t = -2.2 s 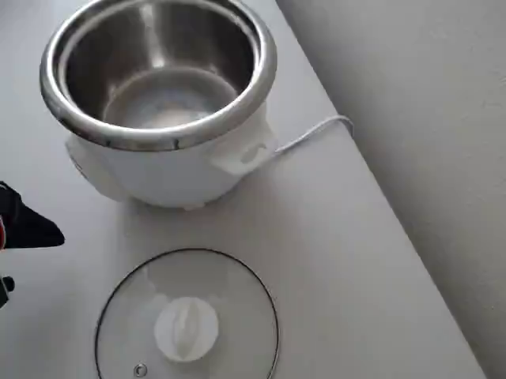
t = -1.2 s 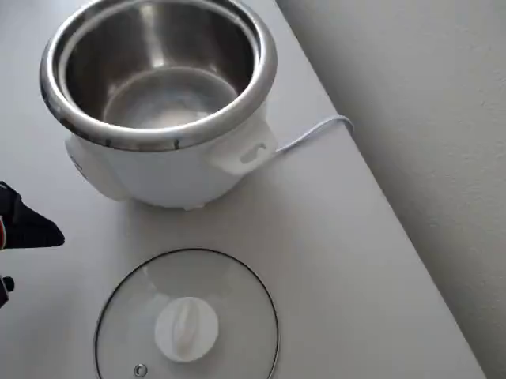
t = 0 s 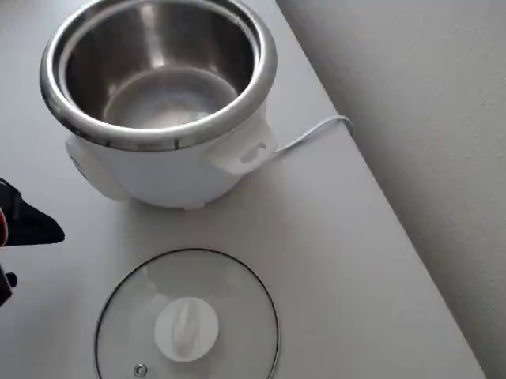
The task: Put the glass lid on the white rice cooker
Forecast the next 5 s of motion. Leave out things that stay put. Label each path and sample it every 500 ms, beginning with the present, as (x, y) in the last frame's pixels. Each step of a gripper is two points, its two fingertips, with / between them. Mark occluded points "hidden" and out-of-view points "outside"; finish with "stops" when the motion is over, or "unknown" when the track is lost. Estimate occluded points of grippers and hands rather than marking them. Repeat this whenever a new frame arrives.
glass lid with white knob: (187, 332) (187, 332) (187, 332) (183, 331) (178, 329) (173, 327) (151, 267) (126, 194) (101, 121) (110, 91) (119, 62)
black robot gripper: (64, 235)/(62, 238) (105, 252)/(99, 261) (145, 270)/(136, 284) (161, 285)/(149, 296) (170, 299)/(155, 306) (179, 313)/(162, 315) (161, 241)/(140, 244) (136, 148)/(110, 152) (111, 55)/(81, 61) (120, 36)/(95, 40) (130, 16)/(109, 19)

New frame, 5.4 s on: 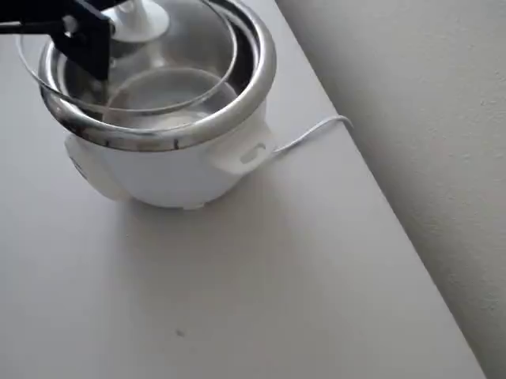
glass lid with white knob: (126, 39) (138, 45) (149, 51) (161, 57) (161, 59) stops
black robot gripper: (138, 0)/(121, 2) (150, 1)/(134, 5) (162, 1)/(146, 8) (174, 2)/(159, 10) (136, 35)/(126, 44) (98, 68)/(93, 77) (65, 106)/(64, 115) (54, 164)/(53, 171) (44, 222)/(42, 226) (40, 245)/(38, 249) (40, 245)/(38, 249)

